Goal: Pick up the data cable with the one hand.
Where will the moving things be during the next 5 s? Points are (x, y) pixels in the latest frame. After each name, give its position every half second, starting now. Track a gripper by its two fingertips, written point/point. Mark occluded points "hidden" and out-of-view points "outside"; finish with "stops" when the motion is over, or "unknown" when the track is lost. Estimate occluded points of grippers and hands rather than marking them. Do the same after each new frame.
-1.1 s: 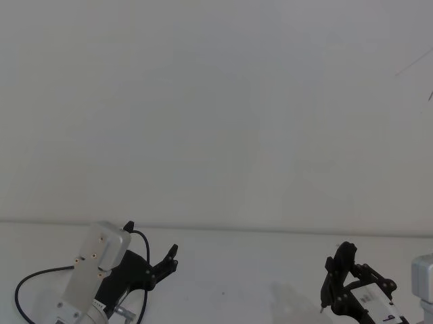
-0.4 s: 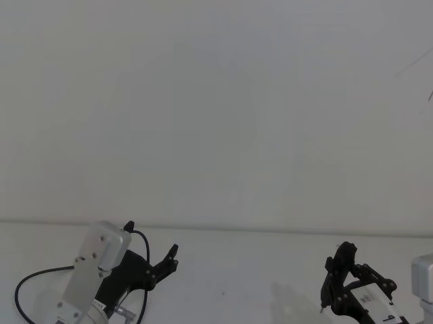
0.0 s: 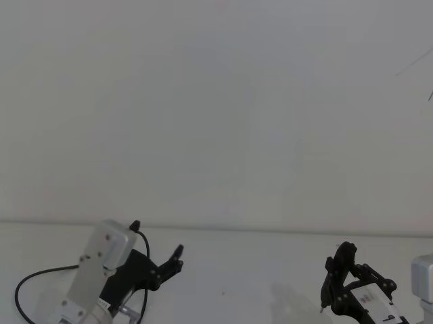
left gripper: (137, 221)/(181, 246) (169, 223)/(210, 255) (204, 235)/(237, 279) (223, 263)/(243, 298) (241, 291)/(249, 317) (244, 301)/(250, 323) (237, 300)/(248, 323) (230, 299)/(245, 323) (225, 297)/(242, 323) (223, 301)/(242, 323) (227, 306)/(244, 323)

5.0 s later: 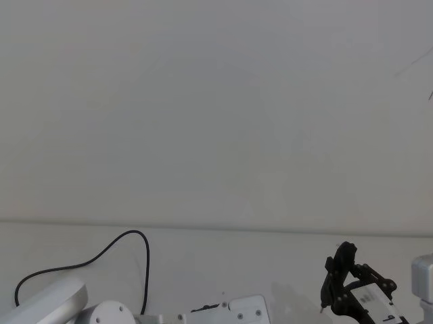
black data cable: (95, 273) (94, 273) (94, 272) (106, 273) (133, 277) (141, 274) (149, 271) stops
black electric screwdriver: (338, 274) (338, 274) (338, 274) (340, 265) (345, 246) (346, 241) (348, 237) (346, 233) (343, 226) (340, 223) (338, 224)
left gripper: (227, 306)/(244, 323) (243, 321)/(245, 323) (243, 321)/(245, 323) (245, 317)/(247, 321) (251, 306)/(253, 312) (256, 295)/(258, 300) (261, 283)/(263, 289) stops
right gripper: (329, 259)/(347, 261) (329, 259)/(347, 261) (329, 259)/(347, 261) (332, 250)/(350, 252) (337, 230)/(355, 233) (340, 224)/(357, 229) (343, 219)/(359, 224) (341, 215)/(357, 220) (338, 208)/(354, 213) (336, 206)/(352, 211) (333, 206)/(349, 212)

